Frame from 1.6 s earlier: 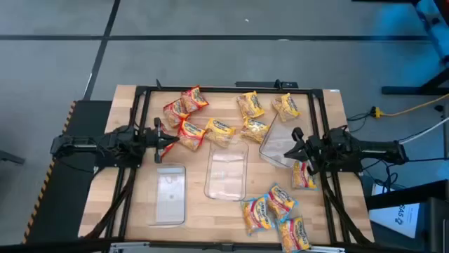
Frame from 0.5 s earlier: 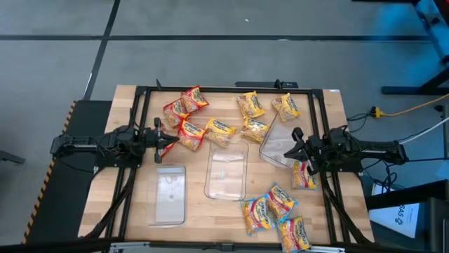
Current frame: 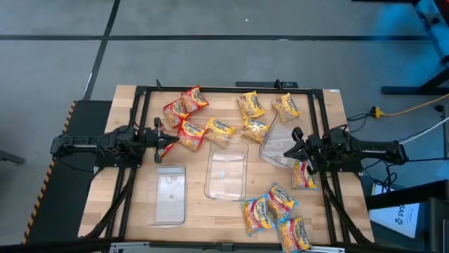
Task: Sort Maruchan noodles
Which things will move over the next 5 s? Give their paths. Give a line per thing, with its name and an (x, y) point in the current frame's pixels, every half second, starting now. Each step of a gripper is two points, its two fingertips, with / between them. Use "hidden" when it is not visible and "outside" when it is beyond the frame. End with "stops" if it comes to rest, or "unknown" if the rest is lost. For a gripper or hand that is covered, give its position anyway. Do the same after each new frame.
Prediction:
robot's left gripper: (180, 140)/(180, 140) (179, 136)/(179, 136) (173, 142)/(173, 142) (165, 122)/(165, 122) stops
robot's right gripper: (284, 155)/(284, 154) (283, 139)/(283, 138) (294, 121)/(294, 120) (303, 110)/(303, 109) (306, 82)/(307, 81) (301, 67)/(302, 66) (301, 76)/(302, 76) (297, 89)/(298, 89) (286, 103)/(288, 102) (289, 100)/(296, 99) (290, 101)/(296, 100)

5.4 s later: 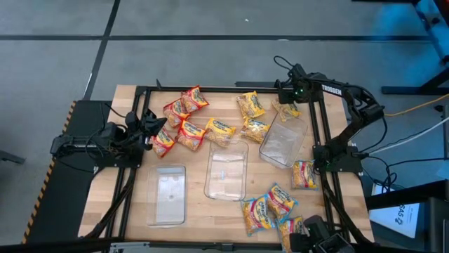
robot's right gripper: (290, 102)/(296, 101) (288, 104)/(294, 103) (289, 105)/(290, 105) (286, 108)/(286, 108) (282, 101)/(282, 101) (281, 99)/(283, 98) (283, 106)/(290, 104) (283, 113)/(289, 113) (285, 112)/(285, 112) (286, 101)/(286, 101) (283, 95)/(283, 95)

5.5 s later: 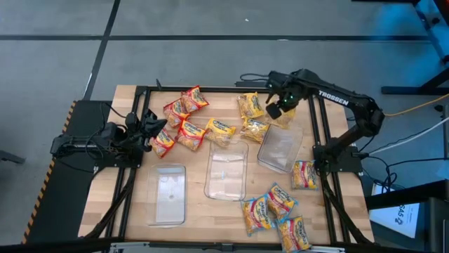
yellow noodle packet: (281, 115) (284, 121) (284, 127) (283, 132) (282, 136) stops
robot's right gripper: (284, 108)/(284, 108) (290, 117)/(290, 117) (291, 123)/(291, 123) (286, 124)/(287, 123) (283, 129)/(288, 127) (276, 145)/(281, 144) (250, 135)/(254, 132) (224, 116)/(226, 112) (266, 126)/(270, 123) (290, 125)/(295, 122) (286, 134)/(290, 132)

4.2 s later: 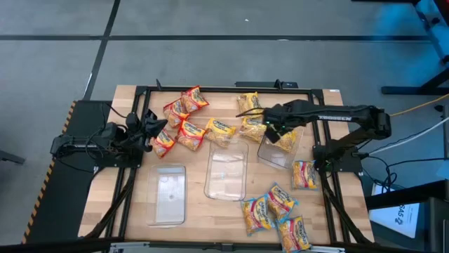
robot's left gripper: (167, 121)/(167, 121) (168, 122)/(168, 122) (168, 122)/(168, 122) (168, 122)/(168, 122) (168, 122)/(168, 122) (168, 122)/(168, 122) (170, 124)/(170, 124) (179, 117)/(179, 117) (221, 134)/(221, 134) (203, 115)/(203, 115) (197, 120)/(197, 120)
robot's right gripper: (281, 128)/(285, 124) (298, 128)/(302, 125) (286, 135)/(290, 133) (284, 133)/(289, 131) (285, 135)/(289, 133) (287, 135)/(287, 135) (291, 126)/(291, 126) (290, 107)/(290, 107) (290, 109)/(290, 109) (259, 94)/(259, 94) (254, 91)/(257, 89)

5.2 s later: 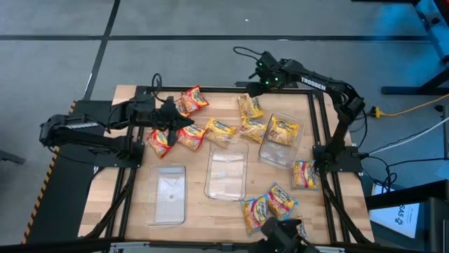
yellow noodle packet: (250, 105) (250, 106) (250, 107) (252, 106) (258, 103) (271, 110) (283, 129) (282, 138) (280, 144) (278, 147) (277, 151)
robot's left gripper: (194, 123)/(194, 123) (187, 129)/(187, 129) (185, 132)/(185, 132) (185, 133)/(185, 133) (185, 131)/(185, 131) (185, 131)/(185, 131) (185, 131)/(185, 131) (185, 131)/(185, 131) (185, 131)/(185, 131) (185, 129)/(185, 129) (186, 127)/(186, 127)
robot's right gripper: (255, 93)/(260, 92) (254, 104)/(259, 103) (252, 109)/(257, 108) (254, 109)/(254, 109) (260, 99)/(260, 99) (275, 110)/(275, 110) (286, 131)/(286, 131) (285, 136)/(285, 136) (289, 141)/(289, 141) (286, 142)/(286, 142) (281, 148)/(281, 148)

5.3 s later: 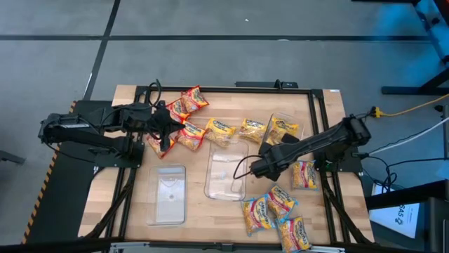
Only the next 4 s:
robot's right gripper: (281, 155)/(281, 155) (276, 162)/(276, 162) (275, 165)/(275, 165) (272, 169)/(274, 165) (276, 163)/(280, 158) (285, 150)/(289, 145) (307, 129)/(312, 126) (280, 147)/(283, 145) (275, 149)/(279, 144)

